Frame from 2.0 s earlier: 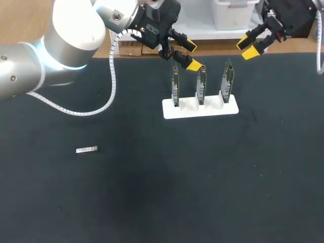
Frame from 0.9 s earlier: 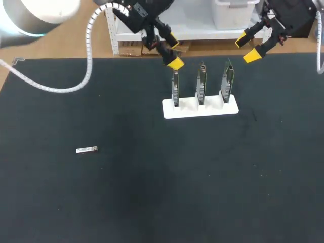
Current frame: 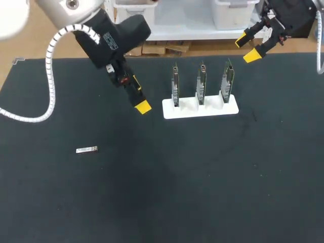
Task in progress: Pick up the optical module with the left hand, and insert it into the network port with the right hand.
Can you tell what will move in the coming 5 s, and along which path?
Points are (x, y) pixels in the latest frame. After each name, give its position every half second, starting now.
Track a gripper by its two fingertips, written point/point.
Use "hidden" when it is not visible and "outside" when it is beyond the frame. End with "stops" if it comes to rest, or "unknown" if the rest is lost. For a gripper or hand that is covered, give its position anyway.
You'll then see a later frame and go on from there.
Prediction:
robot's left gripper: (137, 89)/(145, 109) (138, 89)/(145, 111) (137, 98)/(137, 125) (94, 120)/(104, 148) (74, 127)/(81, 155) (82, 122)/(83, 147) (85, 120)/(87, 144) (91, 131)/(90, 159) (88, 142)/(89, 170) (79, 142)/(81, 168) (76, 145)/(80, 169)

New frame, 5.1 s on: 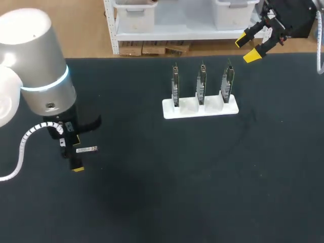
small silver optical module: (87, 150) (87, 150) (87, 150) (87, 150) (90, 154) (91, 148) (93, 142) (99, 126) (116, 82) (119, 69) (126, 63)
robot's left gripper: (76, 144)/(80, 169) (80, 144)/(83, 168) (81, 145)/(84, 168) (81, 148)/(84, 166) (82, 157)/(82, 160) (86, 151)/(86, 154) (85, 144)/(85, 147) (89, 138)/(89, 141) (106, 81)/(106, 86) (113, 70)/(112, 74) (119, 66)/(119, 70)

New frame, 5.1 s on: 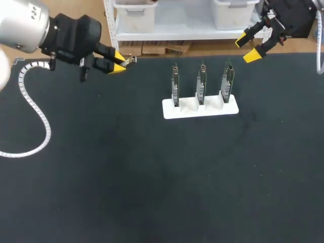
small silver optical module: (128, 62) (142, 49) (153, 45) (165, 44) (177, 40) (178, 31) (183, 35) (195, 46) (200, 52) (203, 52) (198, 51)
robot's left gripper: (123, 63)/(123, 68) (143, 48)/(142, 52) (148, 45)/(147, 49) (164, 50)/(163, 55) (178, 42)/(177, 46) (178, 32)/(177, 36) (187, 38)/(186, 42) (197, 47)/(195, 51) (201, 54)/(199, 59) (203, 53)/(202, 58) (197, 52)/(196, 57)

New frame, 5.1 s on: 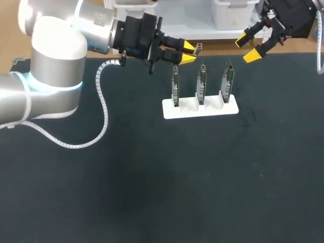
small silver optical module: (197, 51) (191, 39) (194, 36) (197, 33) (198, 31) (199, 29) (200, 26) (210, 26) (220, 25) (221, 27) (223, 29)
robot's left gripper: (195, 52)/(194, 57) (189, 42)/(190, 47) (194, 41)/(195, 45) (197, 38)/(197, 42) (199, 35)/(199, 39) (196, 40)/(197, 43) (199, 34)/(199, 38) (209, 30)/(209, 33) (218, 33)/(218, 36) (221, 35)/(221, 38) (221, 35)/(221, 39)

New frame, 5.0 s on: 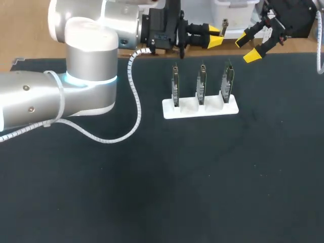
small silver optical module: (223, 29) (230, 28) (235, 32) (235, 37) (235, 41) (234, 43) (235, 43) (235, 45) (236, 46) stops
robot's left gripper: (221, 35)/(221, 39) (230, 35)/(231, 38) (232, 39)/(233, 42) (232, 44)/(233, 47) (233, 47)/(233, 50) (232, 50)/(232, 53) (233, 50)/(234, 53) (234, 53)/(235, 55) (234, 54)/(235, 56) stops

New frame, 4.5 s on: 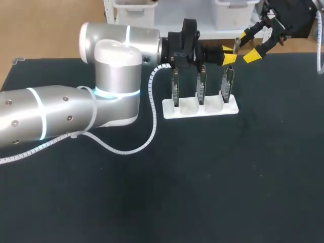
robot's right gripper: (245, 59)/(237, 45) (245, 59)/(237, 45) (245, 59)/(237, 45) (245, 59)/(237, 45) (245, 59)/(237, 45) (245, 59)/(237, 45) (245, 59)/(237, 45) (245, 57)/(238, 43) (243, 54)/(236, 39) (241, 55)/(233, 40) (238, 55)/(230, 39)

